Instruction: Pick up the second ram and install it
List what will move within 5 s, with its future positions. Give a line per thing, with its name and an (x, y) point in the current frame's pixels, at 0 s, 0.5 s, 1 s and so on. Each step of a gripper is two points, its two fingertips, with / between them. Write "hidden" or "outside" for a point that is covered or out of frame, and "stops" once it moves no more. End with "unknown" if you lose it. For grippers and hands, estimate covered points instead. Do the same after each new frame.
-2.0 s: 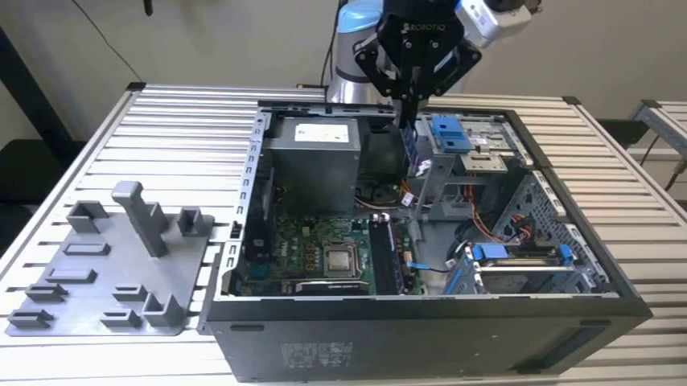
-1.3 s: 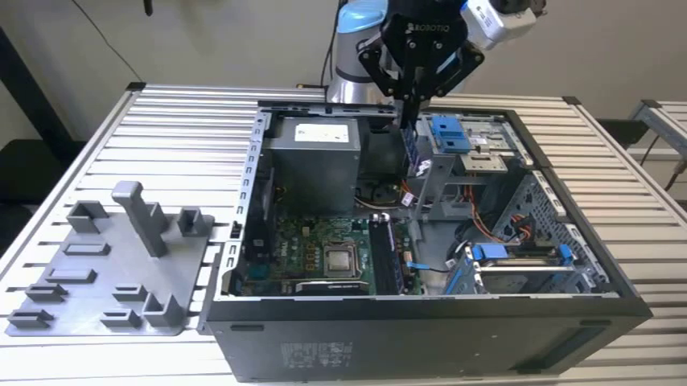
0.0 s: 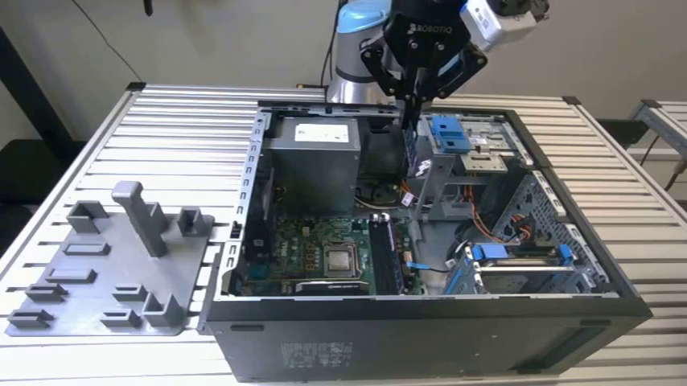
RAM stick: (411, 148) (417, 148) (420, 149) (421, 150) (420, 151) (419, 152) (419, 154) (419, 157) (419, 161) (420, 164) (419, 167)
gripper: (408, 124)/(405, 124) (414, 125)/(411, 124) (418, 126)/(414, 126) (418, 128)/(414, 128) (418, 129)/(414, 128) (418, 130)/(414, 130) (417, 133)/(413, 133) (417, 137)/(414, 136) (418, 141)/(414, 141) (418, 146)/(414, 146) (417, 148)/(414, 148)

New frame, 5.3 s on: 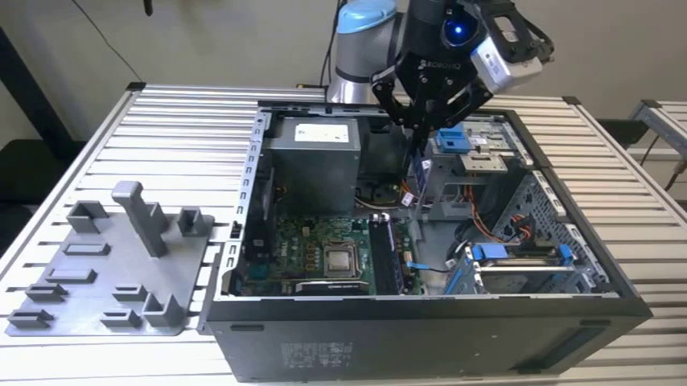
RAM stick: (419, 168) (418, 171) (417, 173) (416, 175) (416, 177) (416, 180) (415, 183) (414, 187) (414, 191) (413, 194) (412, 197)
gripper: (417, 150)/(413, 149) (416, 152)/(413, 152) (416, 154)/(412, 154) (415, 156)/(412, 156) (415, 159)/(412, 158) (414, 161)/(411, 161) (413, 165)/(410, 165) (413, 169)/(410, 169) (412, 173)/(409, 173) (411, 176)/(408, 176) (411, 179)/(407, 179)

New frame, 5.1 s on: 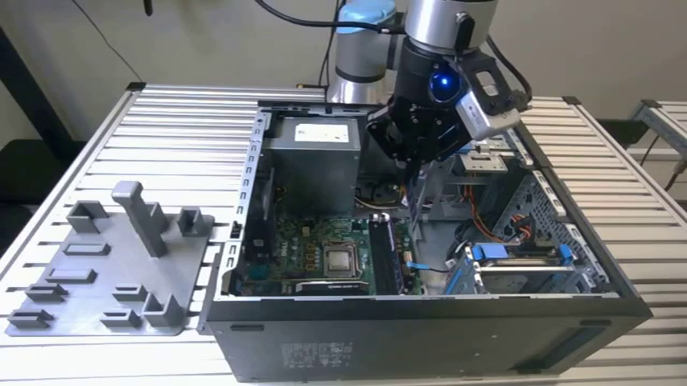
RAM stick: (412, 197) (411, 200) (410, 203) (410, 206) (409, 208) (408, 210) (407, 213) (406, 215) (406, 218) (406, 220) (402, 223)
gripper: (411, 179)/(407, 179) (410, 182)/(406, 182) (409, 186)/(406, 186) (408, 188)/(405, 188) (407, 191)/(404, 191) (407, 193)/(404, 193) (406, 196)/(403, 196) (406, 198)/(402, 198) (405, 201)/(402, 201) (405, 203)/(402, 203) (402, 206)/(398, 205)

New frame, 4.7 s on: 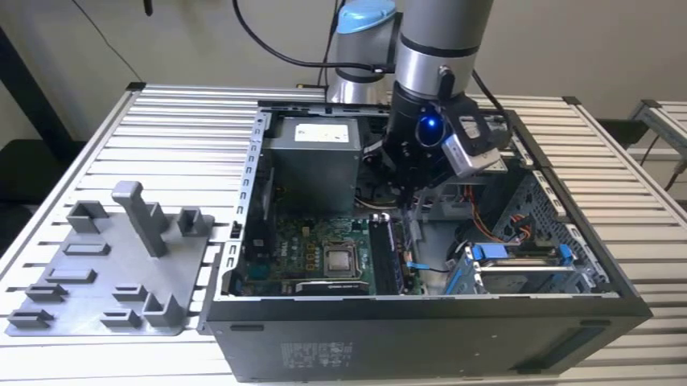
RAM stick: (406, 221) (400, 224) (395, 227) (394, 229) (394, 231) (393, 233) (391, 236) (390, 238) (389, 241) stops
gripper: (406, 204)/(403, 204) (398, 207)/(395, 207) (396, 209)/(393, 210) (394, 212)/(391, 212) (393, 213)/(390, 213) (392, 215)/(389, 215) (390, 219)/(387, 219) (388, 223)/(385, 223) (387, 227)/(384, 227) (386, 231)/(383, 231) (386, 234)/(383, 234)

